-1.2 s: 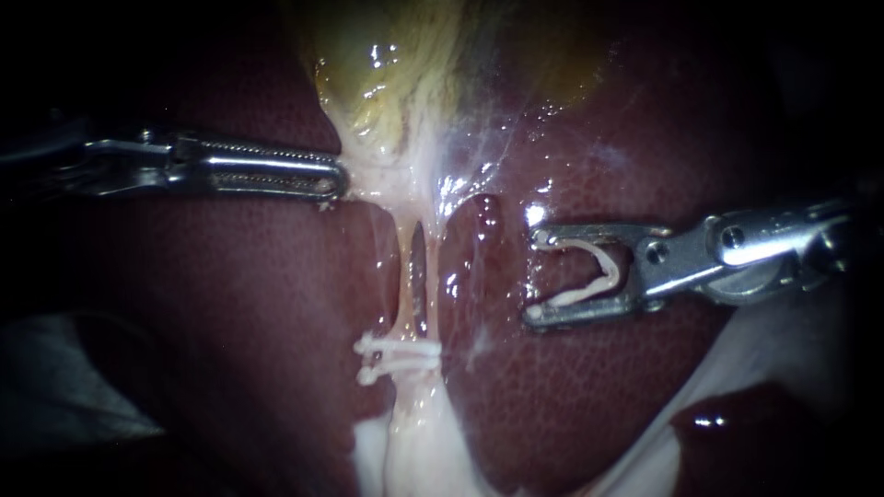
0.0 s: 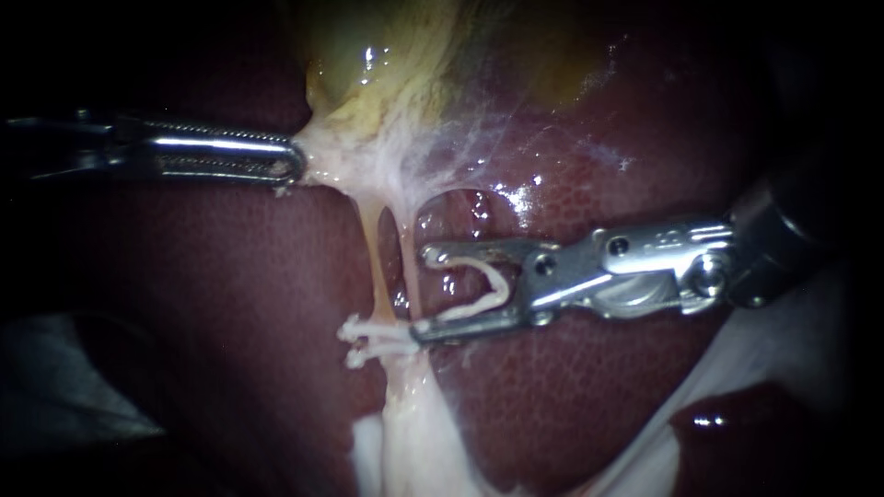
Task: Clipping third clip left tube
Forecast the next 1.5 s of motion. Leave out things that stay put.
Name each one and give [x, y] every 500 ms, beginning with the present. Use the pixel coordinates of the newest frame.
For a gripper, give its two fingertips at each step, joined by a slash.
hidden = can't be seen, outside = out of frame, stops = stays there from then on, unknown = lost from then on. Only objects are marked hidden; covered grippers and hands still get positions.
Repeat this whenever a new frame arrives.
white surgical clip: [463, 290] [435, 289] [407, 286] [381, 289]
right gripper: [423, 254]/[412, 333] [397, 254]/[387, 324] [365, 254]/[362, 318] [333, 258]/[333, 323]

